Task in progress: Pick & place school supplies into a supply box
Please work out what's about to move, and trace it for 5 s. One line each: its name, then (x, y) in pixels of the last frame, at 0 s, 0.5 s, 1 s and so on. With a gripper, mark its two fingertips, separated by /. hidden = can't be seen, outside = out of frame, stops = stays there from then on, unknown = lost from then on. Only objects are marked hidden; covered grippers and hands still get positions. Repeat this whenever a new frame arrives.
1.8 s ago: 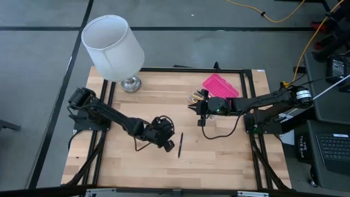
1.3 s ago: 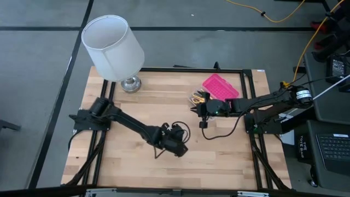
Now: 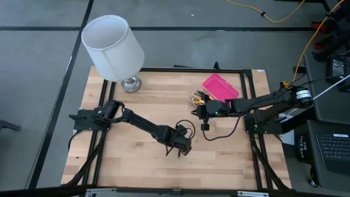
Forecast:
black pen: (180, 145) (180, 145) (180, 146) (178, 147) hidden hidden (173, 150) (174, 139) (176, 128) (175, 121) (175, 119)
robot's left gripper: (179, 138)/(183, 142) (179, 142)/(183, 145) (174, 144)/(177, 147) (170, 147)/(171, 148) (170, 146)/(170, 146) (169, 147)/(169, 148) (174, 150)/(174, 150) (178, 138)/(178, 138) (182, 128)/(182, 128) (183, 119)/(183, 120) (183, 117)/(183, 117)
robot's right gripper: (192, 114)/(192, 113) (192, 114)/(192, 113) (192, 114)/(192, 113) (192, 114)/(192, 113) (192, 117)/(192, 116) (192, 123)/(192, 122) (193, 127)/(193, 126) (189, 126)/(189, 124) (188, 125)/(187, 124) (184, 119)/(184, 118) (185, 119)/(184, 114)

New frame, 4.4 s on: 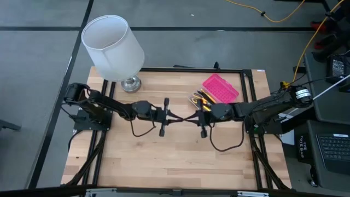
black pen: (176, 121) (175, 120) (175, 118) (174, 114) (174, 116) (174, 116) (174, 114) (175, 113) (175, 111) (187, 105) (198, 98)
robot's left gripper: (183, 120)/(183, 121) (183, 117)/(183, 117) (182, 116)/(182, 116) (182, 112)/(182, 113) (182, 113)/(182, 113) (182, 115)/(182, 116) (182, 112)/(182, 113) (183, 110)/(182, 111) (183, 109)/(182, 111) (181, 103)/(181, 106) (174, 107)/(174, 111)
robot's right gripper: (185, 121)/(185, 120) (185, 118)/(185, 114) (185, 116)/(185, 111) (185, 120)/(184, 115) (185, 120)/(184, 114) (185, 120)/(184, 114) (184, 118)/(183, 113) (181, 116)/(181, 111) (181, 112)/(181, 110) (183, 106)/(183, 104) (193, 99)/(194, 98)

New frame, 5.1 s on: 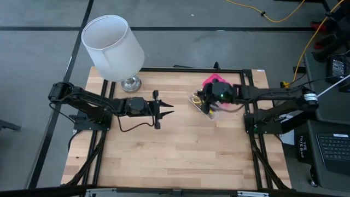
black pen: (201, 97) (210, 100) (211, 101) stops
robot's right gripper: (196, 96)/(197, 95) (205, 89)/(206, 89) (204, 94)/(205, 93) (205, 97)/(206, 97) (205, 99)/(207, 96) (204, 88)/(206, 85) (216, 89)/(218, 86) (230, 90)/(234, 89) (237, 94)/(241, 93) stops

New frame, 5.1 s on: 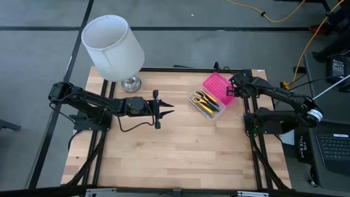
black pen: (211, 104) (211, 104) (211, 104) (211, 104) (211, 104) (211, 104) (211, 106) (210, 108) (208, 110) (206, 111) (204, 114)
supply box with pink lid: (214, 96) (214, 96) (214, 96) (214, 96) (214, 96) (214, 97) (212, 98) (210, 99) (207, 100) (204, 101) (203, 104)
robot's left gripper: (174, 107)/(174, 110) (174, 107)/(174, 110) (174, 107)/(174, 110) (174, 107)/(174, 110) (174, 107)/(174, 110) (174, 107)/(174, 110) (174, 107)/(174, 110) (174, 107)/(174, 110) (174, 106)/(174, 110) (174, 100)/(174, 103) (174, 97)/(175, 100)
robot's right gripper: (237, 94)/(241, 94) (237, 93)/(241, 93) (237, 94)/(241, 94) (237, 93)/(241, 93) (238, 95)/(242, 95) (237, 95)/(240, 95) (237, 93)/(237, 93) (232, 88)/(232, 88) (228, 83)/(228, 83) (224, 82)/(224, 82) (222, 86)/(222, 86)

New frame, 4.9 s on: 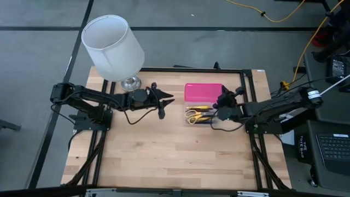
black pen: (205, 114) (203, 114) (200, 120) (200, 121) (199, 121) (199, 121) (199, 122) (199, 122) (199, 124) stops
supply box with pink lid: (203, 104) (201, 106) (197, 112) (197, 115) (196, 115) (196, 115) (196, 116) (196, 116) stops
robot's left gripper: (174, 96)/(175, 99) (174, 97)/(175, 100) (174, 96)/(175, 99) (175, 89)/(176, 92) (178, 92)/(178, 94) (184, 95)/(184, 95) (186, 98)/(186, 98) (187, 99)/(187, 99) (186, 101)/(186, 101) (187, 103)/(187, 103) (187, 104)/(187, 104)
robot's right gripper: (223, 86)/(223, 86) (220, 90)/(220, 90) (216, 96)/(217, 96) (215, 98)/(215, 98) (215, 98)/(215, 98) (214, 99)/(214, 99) (214, 99)/(214, 99) (214, 99)/(214, 99) (213, 100)/(213, 100) stops

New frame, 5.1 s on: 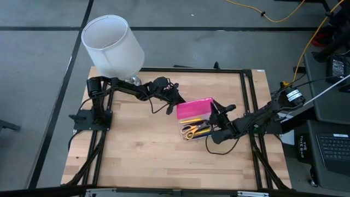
supply box with pink lid: (196, 119) (197, 120) (199, 123) (199, 127) stops
robot's left gripper: (187, 104)/(187, 104) (187, 106)/(187, 106) (189, 112)/(189, 112) (188, 129)/(188, 129) (189, 120)/(189, 120) (181, 111)/(181, 111) (164, 105)/(164, 105) (153, 103)/(153, 103) (145, 100)/(145, 100) (140, 93)/(140, 94) (140, 93)/(140, 93)
robot's right gripper: (211, 102)/(213, 100) (209, 107)/(212, 104) (218, 102)/(218, 101) (220, 100)/(220, 100) (216, 104)/(216, 104) (209, 112)/(209, 112) (204, 117)/(204, 117) (203, 118)/(203, 117) (212, 107)/(212, 106) (224, 106)/(224, 106) (222, 109)/(222, 109)

